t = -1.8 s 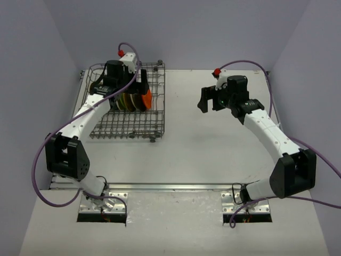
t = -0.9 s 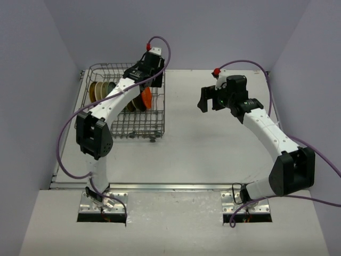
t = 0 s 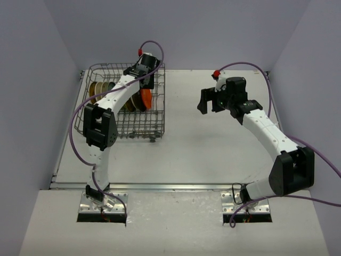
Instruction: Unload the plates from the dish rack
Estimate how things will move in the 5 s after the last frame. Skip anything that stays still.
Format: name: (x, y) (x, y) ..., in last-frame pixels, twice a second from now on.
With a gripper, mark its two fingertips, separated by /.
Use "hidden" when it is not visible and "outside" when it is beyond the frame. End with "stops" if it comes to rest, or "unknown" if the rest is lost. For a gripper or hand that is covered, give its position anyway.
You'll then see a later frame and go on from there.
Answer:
orange plate: (146, 95) (147, 96) (146, 92) (158, 84) (175, 94) (181, 104) (194, 99) (212, 101) (217, 102) stops
robot's left gripper: (139, 85)/(147, 86) (142, 90)/(148, 91) (142, 91)/(143, 91) (141, 71)/(142, 71) (170, 97)/(170, 97) (174, 101)/(174, 101) (166, 97)/(176, 101) (128, 85)/(146, 83) (122, 83)/(137, 82) (128, 89)/(139, 88) (134, 84)/(144, 85)
robot's right gripper: (198, 107)/(214, 103) (198, 107)/(214, 103) (198, 107)/(213, 104) (195, 108)/(210, 105) (188, 103)/(197, 101) (193, 100)/(197, 99) (201, 97)/(201, 97) (229, 101)/(229, 101) (230, 103)/(230, 103) (226, 99)/(235, 106) (229, 87)/(239, 95)

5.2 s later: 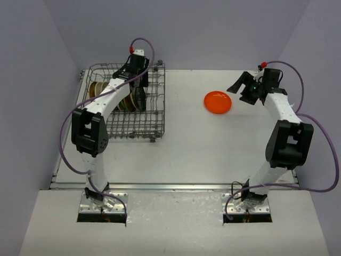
black plate: (140, 98) (140, 98) (141, 95) (147, 82) (170, 97) (174, 100) (193, 92) (217, 90) (218, 98) (219, 101) (218, 102)
robot's left gripper: (136, 82)/(143, 82) (137, 89)/(142, 90) (137, 91)/(138, 91) (136, 67)/(136, 67) (162, 89)/(162, 89) (164, 91)/(165, 91) (151, 88)/(164, 90) (138, 85)/(153, 86) (135, 85)/(151, 85) (133, 85)/(149, 85) (123, 84)/(134, 83)
robot's right gripper: (228, 90)/(239, 98) (226, 87)/(239, 94) (222, 89)/(235, 95) (206, 89)/(217, 91) (192, 89)/(197, 89) (184, 97)/(185, 97) (197, 95)/(197, 95) (228, 95)/(228, 95) (228, 99)/(228, 99) (225, 98)/(233, 105) (220, 96)/(234, 102)

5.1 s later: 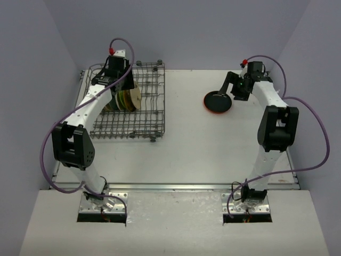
cream plate with small motifs: (135, 97) (135, 97) (135, 96) (135, 93) (146, 87) (163, 90) (180, 92) (197, 95) (216, 98) (218, 102) (218, 101)
robot's left gripper: (124, 84)/(131, 84) (127, 88)/(133, 88) (131, 92)/(134, 92) (129, 87)/(129, 87) (141, 79)/(142, 79) (163, 92)/(164, 93) (160, 93)/(170, 96) (134, 86)/(152, 85) (132, 85)/(150, 84) (130, 85)/(148, 85) (126, 84)/(138, 85)
robot's right gripper: (220, 93)/(233, 98) (218, 90)/(233, 95) (217, 92)/(231, 97) (215, 92)/(229, 97) (205, 90)/(215, 93) (184, 94)/(190, 93) (187, 96)/(187, 96) (221, 96)/(221, 96) (226, 100)/(226, 100) (223, 95)/(234, 103) (223, 91)/(236, 97)

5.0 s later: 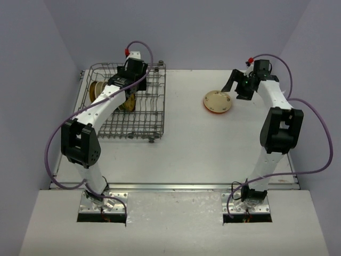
yellow patterned plate with brown rim: (129, 98) (129, 98) (130, 98) (131, 99) (128, 95) (150, 78) (169, 96) (180, 105) (207, 97) (217, 98) (218, 99)
robot's left gripper: (126, 84)/(138, 85) (124, 85)/(133, 86) (122, 89)/(128, 90) (125, 92)/(127, 92) (124, 89)/(124, 89) (141, 75)/(141, 75) (167, 94)/(167, 94) (170, 97)/(173, 98) (145, 87)/(161, 90) (129, 81)/(148, 82) (122, 81)/(141, 81)
robot's right gripper: (223, 91)/(236, 97) (220, 92)/(234, 97) (218, 95)/(232, 100) (217, 95)/(231, 100) (215, 93)/(228, 98) (206, 92)/(217, 97) (194, 96)/(200, 96) (189, 102)/(189, 102) (219, 93)/(219, 93) (226, 99)/(226, 99) (223, 94)/(234, 103)

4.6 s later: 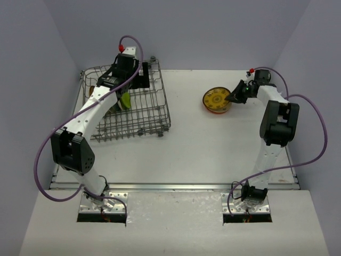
robot's left gripper: (128, 81)/(147, 82) (122, 82)/(140, 81) (124, 87)/(134, 86) (118, 90)/(128, 89) (118, 91)/(127, 90) (119, 89)/(128, 88) (121, 91)/(130, 91) (120, 93)/(128, 92) (120, 93)/(127, 93) (124, 95)/(125, 95) (123, 96)/(123, 96)
robot's right gripper: (226, 99)/(226, 99) (223, 94)/(234, 103) (226, 86)/(239, 94) (225, 88)/(239, 96) (225, 89)/(238, 96) (224, 90)/(237, 97) (223, 90)/(236, 97) (223, 90)/(236, 97) (223, 90)/(236, 97) (223, 90)/(236, 97) (222, 93)/(234, 101)

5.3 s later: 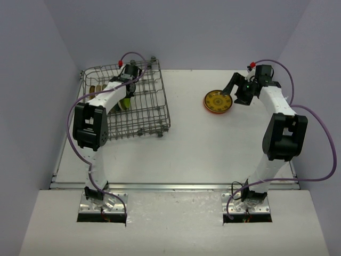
lime green plate: (126, 97) (125, 98) (124, 93) (136, 79) (174, 92) (179, 97) (186, 96) (200, 98) (214, 100) (218, 100) (218, 100)
robot's left gripper: (123, 96)/(123, 96) (122, 97)/(123, 97) (121, 91)/(121, 91) (133, 77)/(134, 77) (165, 94)/(165, 94) (169, 99)/(170, 99) (149, 90)/(165, 92) (137, 84)/(154, 86) (135, 84)/(152, 85) (115, 82)/(130, 81) (114, 91)/(126, 91)
robot's right gripper: (221, 93)/(234, 101) (221, 94)/(233, 102) (220, 94)/(232, 101) (212, 90)/(222, 95) (192, 92)/(197, 90) (191, 94)/(191, 94) (206, 91)/(206, 91) (227, 102)/(227, 102) (228, 98)/(230, 100) (225, 88)/(237, 96) (218, 87)/(231, 92)

